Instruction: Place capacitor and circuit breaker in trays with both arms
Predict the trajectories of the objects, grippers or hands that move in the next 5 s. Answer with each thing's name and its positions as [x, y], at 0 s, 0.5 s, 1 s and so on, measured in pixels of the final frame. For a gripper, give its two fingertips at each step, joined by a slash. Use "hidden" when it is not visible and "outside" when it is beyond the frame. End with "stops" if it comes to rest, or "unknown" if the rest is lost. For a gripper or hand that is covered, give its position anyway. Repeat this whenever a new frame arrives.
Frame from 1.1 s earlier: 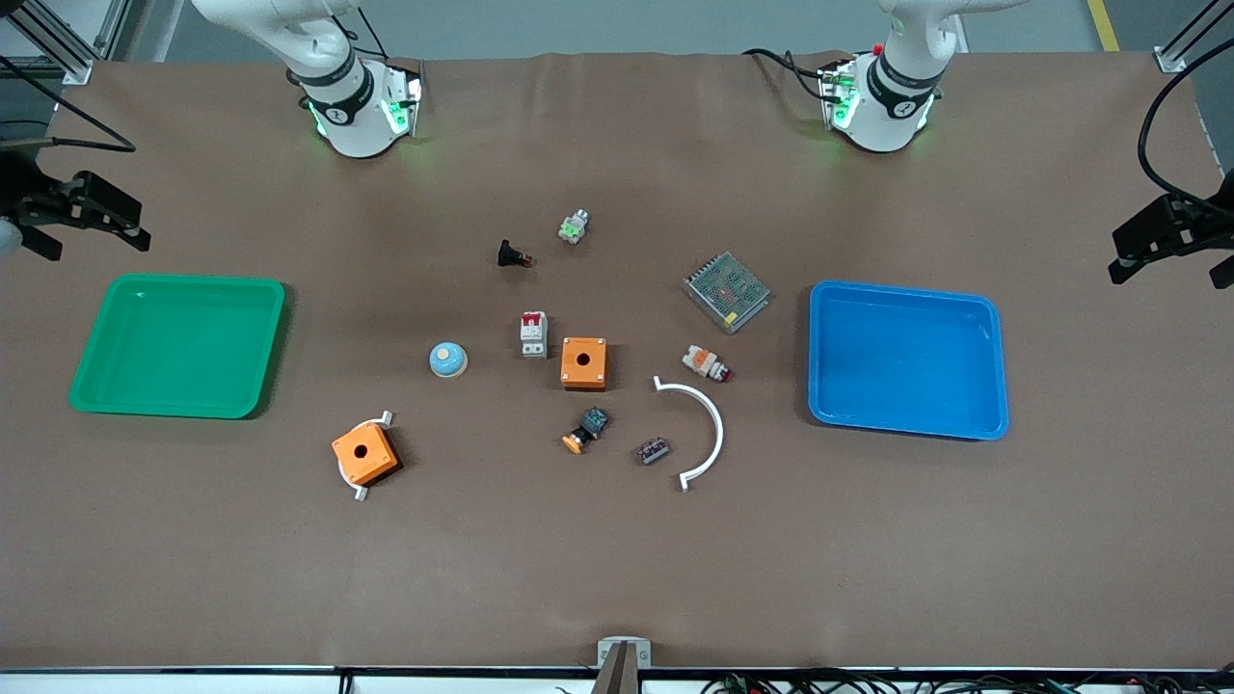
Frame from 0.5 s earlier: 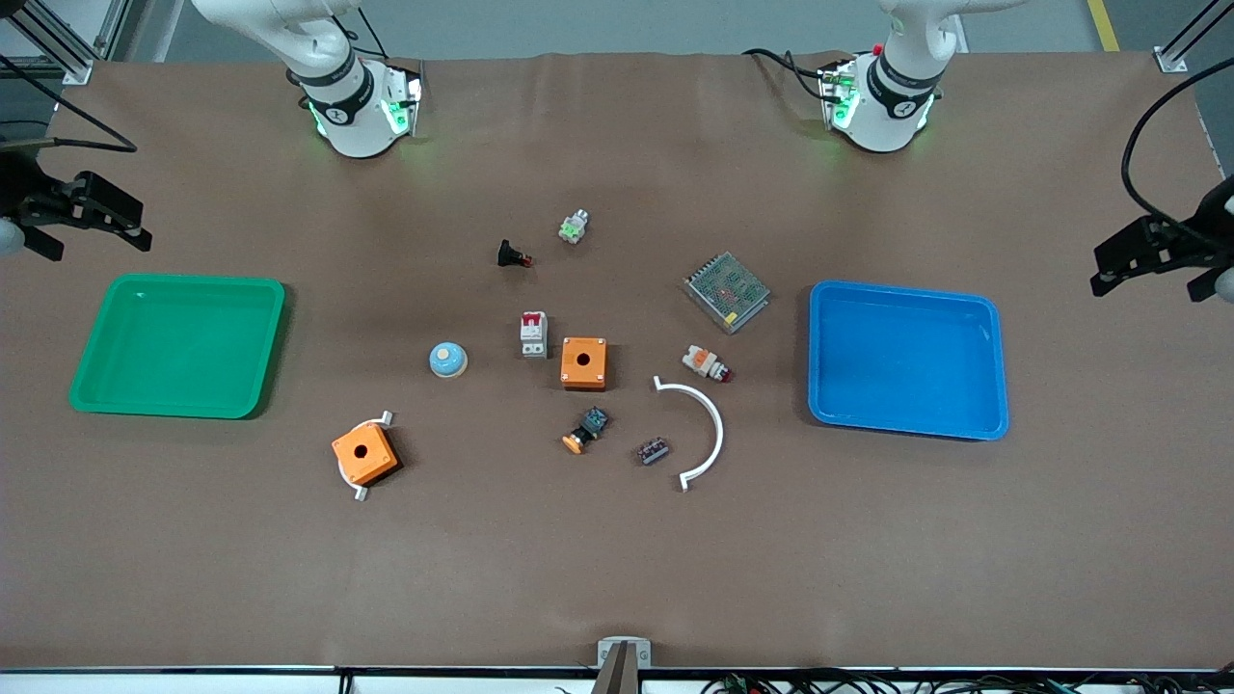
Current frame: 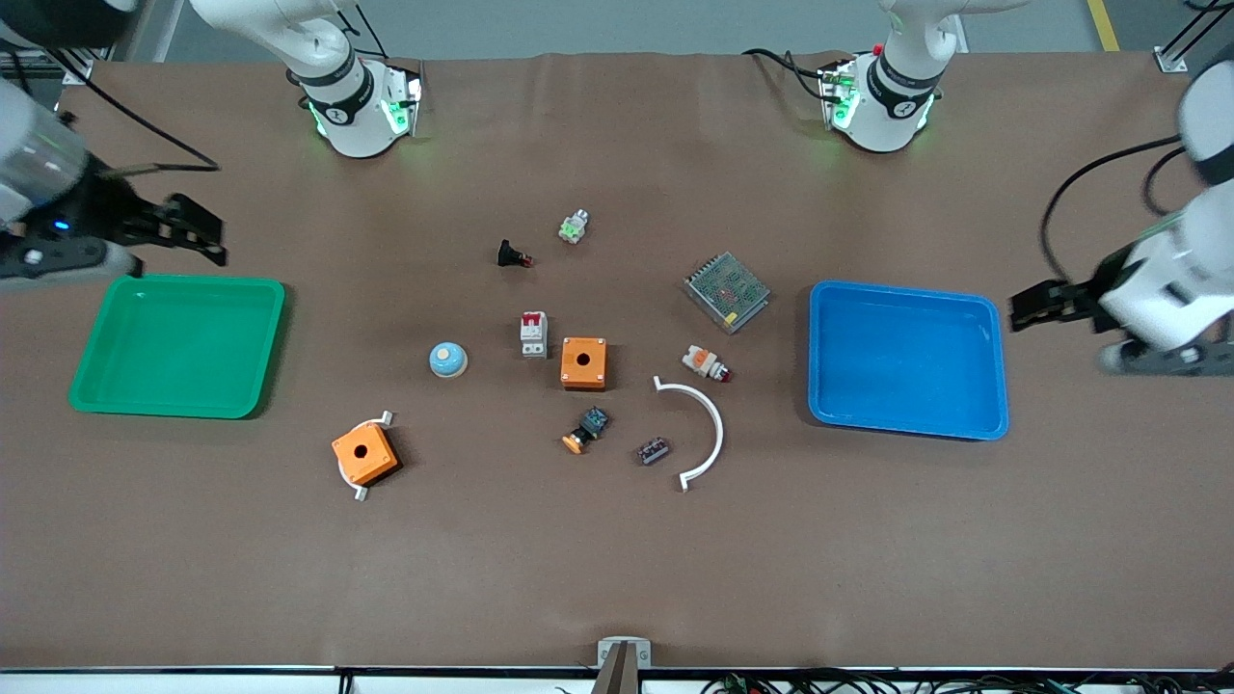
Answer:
white circuit breaker with red switch: [534, 334] [534, 334] [534, 334] [534, 334] hidden hidden hidden [486, 344] [345, 359] [254, 356] [207, 342]
small black cylindrical capacitor: [654, 451] [654, 451] [654, 451] [654, 451] hidden hidden hidden hidden [834, 428] [921, 395] [898, 382]
robot's left gripper: [1011, 326]/[1086, 326] [816, 370]/[879, 364] [697, 435]/[746, 410] [637, 447]/[682, 424] [634, 453]/[679, 433] [636, 463]/[677, 444] [644, 466]/[670, 455] [717, 470]/[747, 459] [844, 428]/[878, 421] [936, 388]/[968, 383] [888, 381]/[916, 377]
robot's right gripper: [150, 272]/[226, 261] [345, 312]/[410, 302] [470, 331]/[524, 324] [492, 337]/[542, 330] [511, 333]/[552, 327] [517, 333]/[553, 328] [524, 333]/[545, 330] [470, 334]/[494, 332] [305, 354]/[330, 350] [240, 350]/[267, 344] [183, 340]/[207, 334]

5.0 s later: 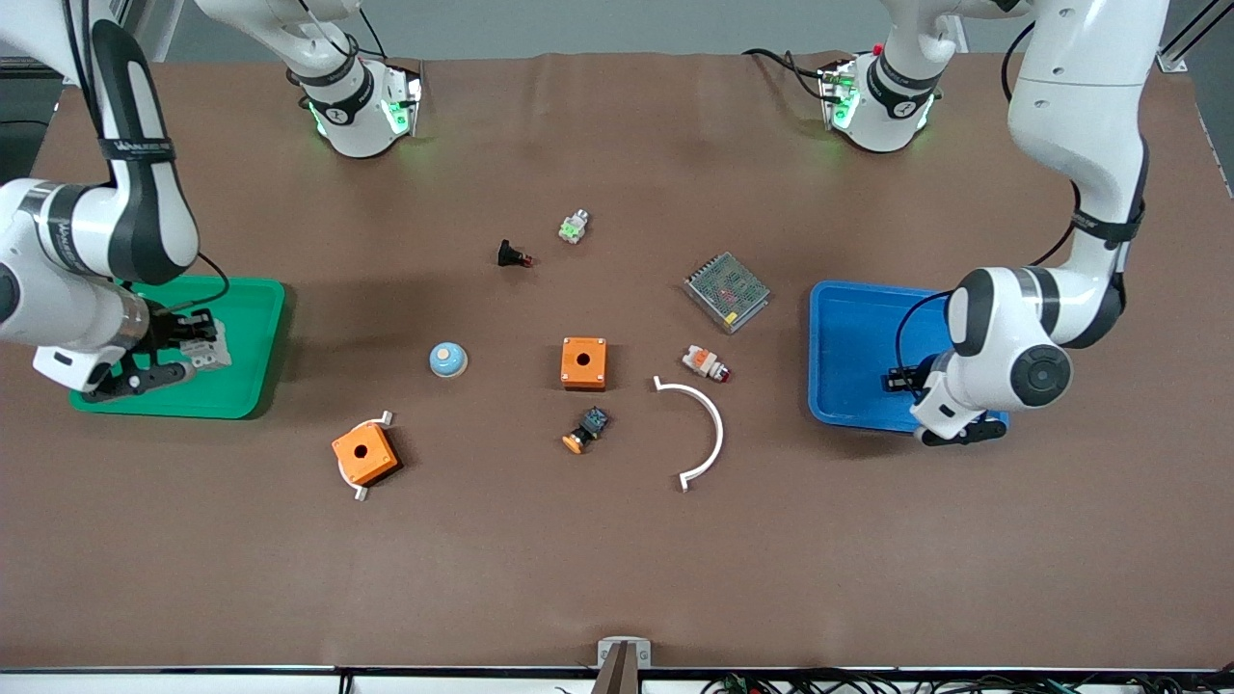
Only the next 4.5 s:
robot's left gripper: [891, 382]/[919, 378] [879, 384]/[916, 380] [923, 413]/[982, 408] [1013, 397]/[1088, 397] [1089, 376]/[1178, 380] [1131, 338]/[1224, 342] [1144, 332]/outside [1151, 342]/outside [1146, 339]/outside [1136, 297]/[1228, 297]
robot's right gripper: [185, 343]/[210, 337] [168, 326]/[191, 319] [175, 330]/[197, 324] [187, 334]/[209, 327] [167, 335]/[214, 320] [124, 329]/[173, 307] [107, 320]/[163, 302] [55, 283]/[125, 273] [45, 247]/[127, 240] [35, 251]/[121, 245]

